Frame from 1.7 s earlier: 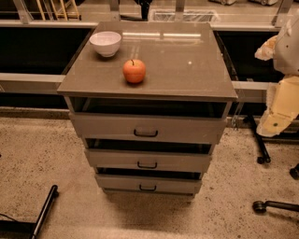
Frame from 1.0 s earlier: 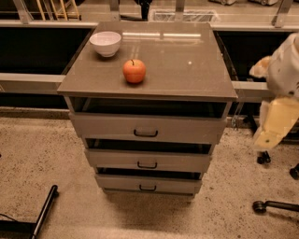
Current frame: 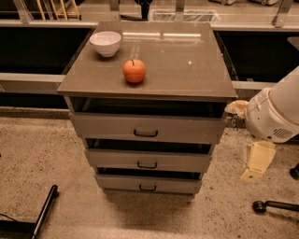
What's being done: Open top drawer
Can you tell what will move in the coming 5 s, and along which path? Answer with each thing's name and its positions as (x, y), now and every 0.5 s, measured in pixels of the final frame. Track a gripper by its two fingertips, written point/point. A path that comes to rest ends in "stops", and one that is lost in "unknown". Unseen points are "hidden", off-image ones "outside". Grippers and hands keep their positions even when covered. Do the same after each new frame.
grey top drawer with black handle: (148, 119) (148, 119) (148, 119) (148, 119) (148, 119) (148, 119) (148, 119) (148, 120) (147, 121) (147, 124) (146, 127)
robot gripper with yellow fingers: (226, 109)/(246, 180) (208, 127)/(228, 195) (201, 131)/(221, 197) (200, 130)/(221, 193) (196, 124)/(213, 182) (192, 117)/(203, 169) (195, 112)/(200, 161) (198, 111)/(201, 154) (198, 115)/(199, 146) (198, 123)/(199, 144) (198, 128)/(199, 147)

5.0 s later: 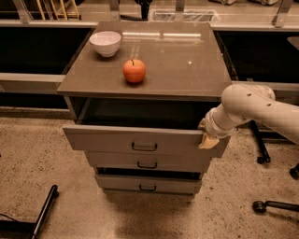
robot gripper with yellow fingers: (198, 128)/(199, 147) (198, 117)/(204, 155) (198, 117)/(205, 156) (197, 123)/(205, 153) (197, 125)/(207, 154) (198, 125)/(209, 158) (199, 118)/(212, 157) (201, 116)/(213, 155) (201, 123)/(211, 155) (200, 126)/(209, 157) (199, 130)/(206, 158)

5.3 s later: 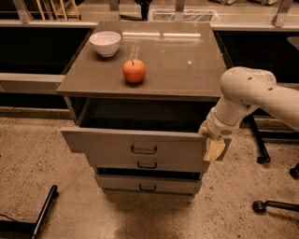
grey top drawer with black handle: (146, 128) (146, 130) (146, 131) (145, 132) (145, 133) (145, 136) (144, 143) (144, 147) (144, 148) (143, 151) (143, 154)
robot gripper with yellow fingers: (199, 134)/(206, 160) (199, 135)/(208, 162) (197, 127)/(213, 168) (195, 134)/(208, 167) (193, 141)/(203, 166) (192, 150)/(199, 168) (190, 162)/(198, 176) (189, 166)/(204, 193) (189, 164)/(206, 195) (189, 166)/(206, 197) (189, 177)/(203, 201)

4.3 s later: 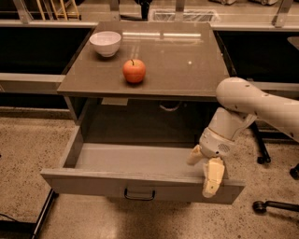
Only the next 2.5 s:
grey top drawer with black handle: (143, 149) (143, 153) (142, 156) (142, 160) (142, 163) (142, 165)
robot gripper with yellow fingers: (188, 163)/(207, 196) (189, 173)/(204, 200) (190, 184)/(202, 204) (192, 192)/(200, 206) (194, 197)/(201, 205) (196, 199)/(201, 204)

